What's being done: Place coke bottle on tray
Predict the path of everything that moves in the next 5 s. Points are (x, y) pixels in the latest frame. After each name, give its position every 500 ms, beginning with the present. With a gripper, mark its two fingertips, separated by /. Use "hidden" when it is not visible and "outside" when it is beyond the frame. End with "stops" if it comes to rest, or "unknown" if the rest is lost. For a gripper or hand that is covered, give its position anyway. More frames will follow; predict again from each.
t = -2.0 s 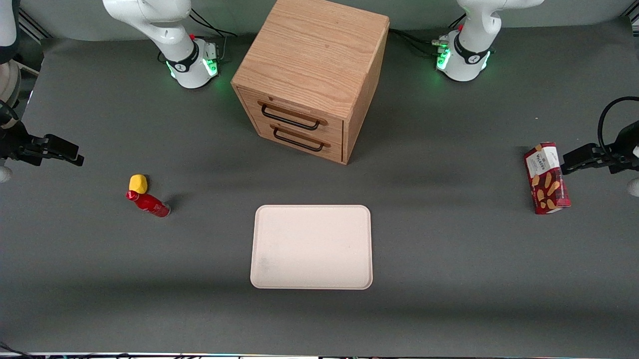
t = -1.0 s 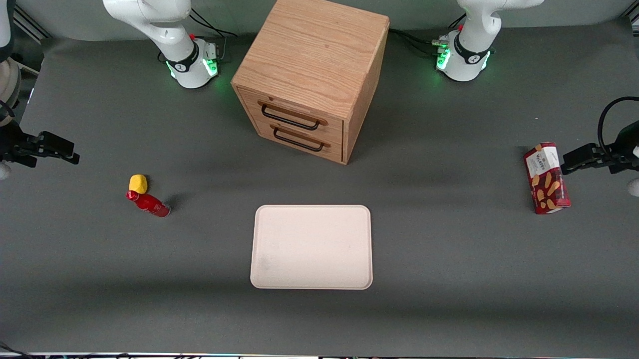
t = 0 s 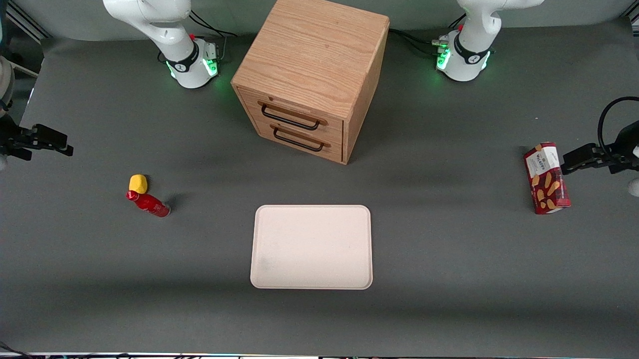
red coke bottle: (150, 204) (150, 204) (150, 204) (150, 204) (150, 204) (150, 204) (148, 204) (129, 193) (104, 178) (109, 175) (127, 175)
gripper: (32, 157)/(71, 153) (69, 175)/(102, 170) (97, 187)/(128, 184) (111, 191)/(140, 187) (113, 197)/(141, 194) (117, 199)/(144, 196) (128, 199)/(138, 198) (121, 193)/(131, 192) (82, 177)/(94, 175) (41, 150)/(54, 148) (62, 152)/(77, 150)

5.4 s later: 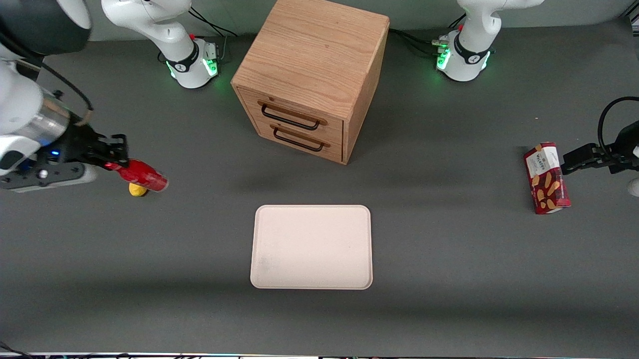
red coke bottle: (140, 175) (205, 188) (242, 199) (251, 221) (256, 235) (259, 241) (261, 248) stops
gripper: (114, 167)/(128, 164) (185, 180)/(198, 180) (224, 191)/(236, 192) (232, 212)/(244, 213) (242, 234)/(253, 236) (247, 244)/(258, 245) (248, 243)/(259, 244) (239, 242)/(266, 245) (228, 232)/(260, 236) (182, 187)/(219, 193) (105, 172)/(144, 174)

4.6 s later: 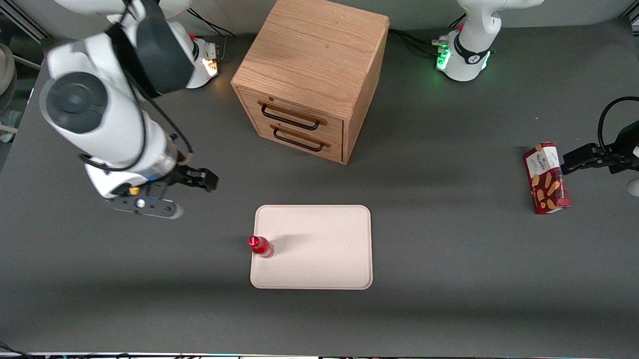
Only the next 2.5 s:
gripper: (172, 183)/(210, 189) (95, 171)/(135, 172) (65, 166)/(105, 166) (51, 166)/(89, 167) (42, 169)/(81, 169) (43, 169)/(82, 168)

